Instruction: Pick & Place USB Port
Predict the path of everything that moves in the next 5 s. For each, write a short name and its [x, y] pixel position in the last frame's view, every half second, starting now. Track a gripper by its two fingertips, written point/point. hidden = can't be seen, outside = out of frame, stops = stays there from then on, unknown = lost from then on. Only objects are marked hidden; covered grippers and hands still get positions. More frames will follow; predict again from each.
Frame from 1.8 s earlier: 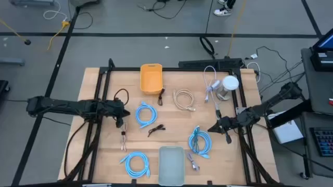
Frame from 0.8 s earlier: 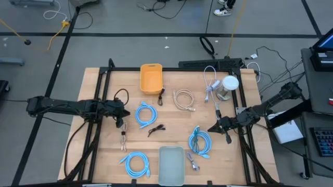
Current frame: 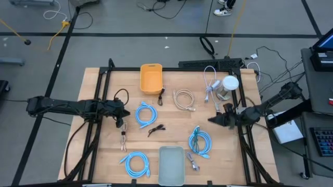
robot's left gripper: [130, 114]/[130, 115] [130, 114]/[130, 115] [136, 99]/[136, 100] [113, 71]/[112, 71] [115, 70]/[114, 71] [127, 81]/[126, 83] [124, 105]/[124, 106] [134, 106]/[135, 107] [139, 104]/[140, 104] [148, 109]/[153, 109] [160, 102]/[165, 104]
robot's right gripper: [208, 119]/[208, 119] [211, 105]/[211, 105] [212, 100]/[212, 100] [215, 96]/[215, 96] [214, 98]/[214, 98] [214, 98]/[214, 97] [213, 99]/[213, 99] [206, 87]/[206, 87] [191, 99]/[192, 98] [187, 99]/[190, 94] [187, 108]/[189, 102]

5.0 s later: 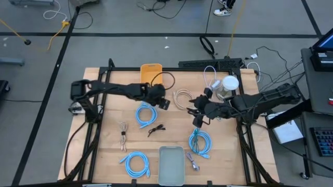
robot's left gripper: [160, 102]/[165, 104] [158, 101]/[163, 103] [159, 97]/[164, 98] [158, 100]/[163, 102] [161, 103]/[161, 103] [161, 99]/[162, 99] [144, 74]/[144, 74] [151, 78]/[151, 78] [147, 81]/[148, 81] [145, 80]/[149, 80] [152, 78]/[152, 78]
robot's right gripper: [187, 108]/[189, 102] [186, 113]/[189, 107] [186, 116]/[188, 109] [185, 116]/[187, 109] [184, 118]/[186, 111] stops

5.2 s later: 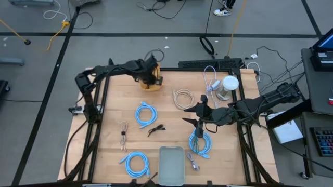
robot's left gripper: [155, 85]/[155, 85] [158, 91]/[158, 91] [153, 83]/[153, 83] [138, 120]/[138, 120] [141, 121]/[141, 121] [146, 117]/[146, 117] [150, 117]/[150, 117] [152, 118]/[152, 119] [152, 118]/[152, 119] [155, 116]/[155, 116] [167, 108]/[170, 106]
robot's right gripper: [182, 118]/[184, 111] [182, 119]/[184, 112] [182, 118]/[184, 111] [185, 113]/[187, 106] [186, 104]/[189, 99] [189, 111]/[190, 106] [186, 112]/[186, 106] [180, 110]/[181, 105] [181, 111]/[182, 108] [182, 114]/[182, 114] [181, 113]/[182, 112]

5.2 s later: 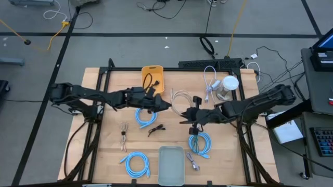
beige coiled cable: [182, 103] [181, 107] [180, 111] [178, 119] [171, 144] [165, 158] [163, 163] [162, 163] stops
robot's left gripper: [169, 108]/[172, 105] [171, 106]/[172, 104] [171, 106]/[171, 105] [169, 116]/[169, 116] [159, 144]/[160, 143] [156, 166]/[157, 166] [157, 163]/[158, 163] [150, 166]/[151, 166] [154, 162]/[155, 162] stops
robot's right gripper: [181, 116]/[181, 115] [180, 118]/[180, 118] [179, 118]/[179, 117] [182, 109]/[183, 105] [197, 91]/[201, 86] [187, 118]/[190, 112] [187, 132]/[189, 125] [187, 136]/[188, 129] stops

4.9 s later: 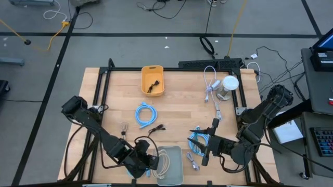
robot's left gripper: [154, 163]/[155, 163] [157, 164]/[158, 164] [156, 163]/[157, 164] [155, 163]/[157, 163] [154, 162]/[156, 162] [153, 161]/[156, 162] [152, 157]/[158, 160] [154, 132]/[156, 134] [152, 141]/[154, 143] [150, 140]/[153, 143] [149, 141]/[151, 144]
robot's right gripper: [188, 138]/[190, 131] [189, 138]/[191, 131] [190, 139]/[192, 132] [190, 139]/[192, 132] [190, 139]/[192, 132] [190, 139]/[192, 132] [191, 138]/[193, 131] [191, 136]/[194, 129] [206, 153]/[207, 149] [198, 144]/[199, 140] [198, 141]/[201, 138]

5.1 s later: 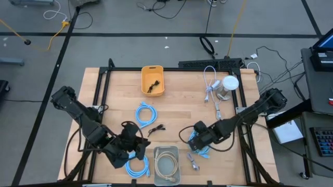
green USB cable: [196, 140] [196, 140] [190, 137] [183, 132] [175, 128] [168, 100] [168, 86] [167, 74] stops
robot's left gripper: [148, 141]/[151, 144] [148, 143]/[150, 145] [148, 143]/[150, 145] [147, 143]/[150, 146] [146, 144]/[149, 147] [141, 112]/[145, 113] [142, 64]/[145, 64] [157, 80]/[158, 83] [160, 72]/[161, 75] [167, 73]/[167, 76] [166, 72]/[166, 72]
robot's right gripper: [195, 141]/[199, 139] [194, 142]/[198, 140] [195, 143]/[198, 142] [191, 142]/[192, 141] [181, 138]/[181, 138] [170, 102]/[170, 101] [172, 89]/[172, 89] [169, 79]/[169, 78] [167, 78]/[167, 78] [167, 78]/[167, 78] [165, 85]/[166, 84]

